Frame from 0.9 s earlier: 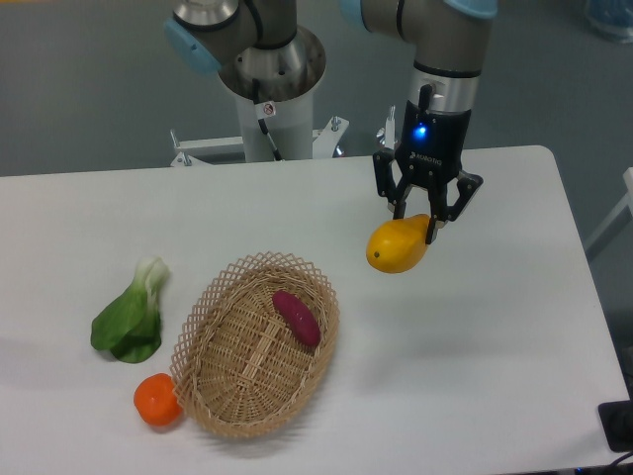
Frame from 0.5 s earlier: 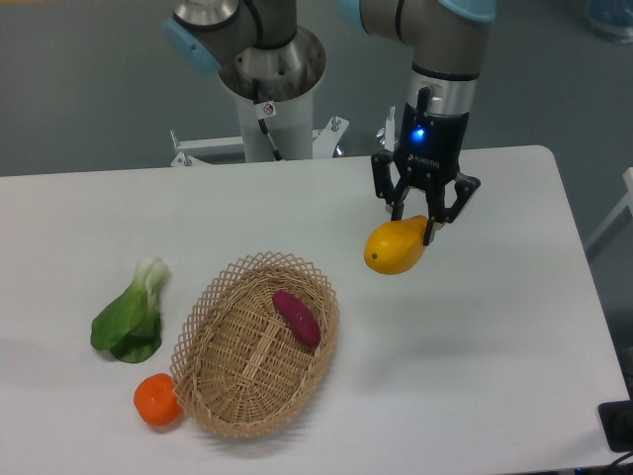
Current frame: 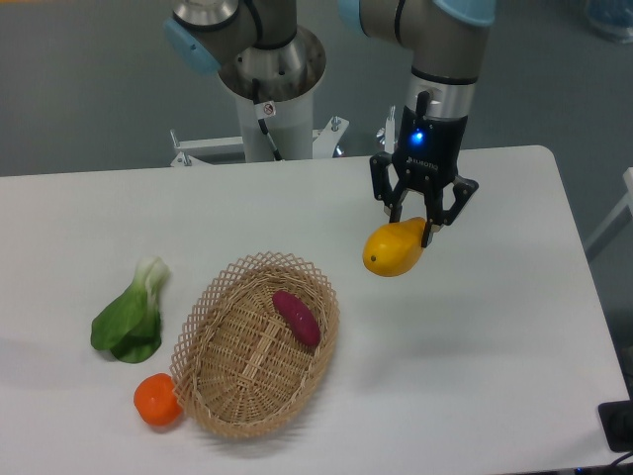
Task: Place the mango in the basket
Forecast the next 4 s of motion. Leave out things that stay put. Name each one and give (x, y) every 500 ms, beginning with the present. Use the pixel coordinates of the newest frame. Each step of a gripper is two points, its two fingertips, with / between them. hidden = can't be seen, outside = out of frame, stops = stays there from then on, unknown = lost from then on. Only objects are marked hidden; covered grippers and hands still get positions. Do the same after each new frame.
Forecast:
yellow mango: (395, 247) (342, 292) (291, 332) (258, 346) (250, 350) (251, 359) (245, 362) (235, 361) (226, 360)
gripper: (425, 243)/(394, 232) (394, 276)/(363, 265) (314, 322)/(284, 314) (282, 333)/(255, 325) (277, 336)/(251, 327) (278, 336)/(250, 326) (281, 340)/(246, 327) (294, 339)/(242, 322) (319, 320)/(267, 298)

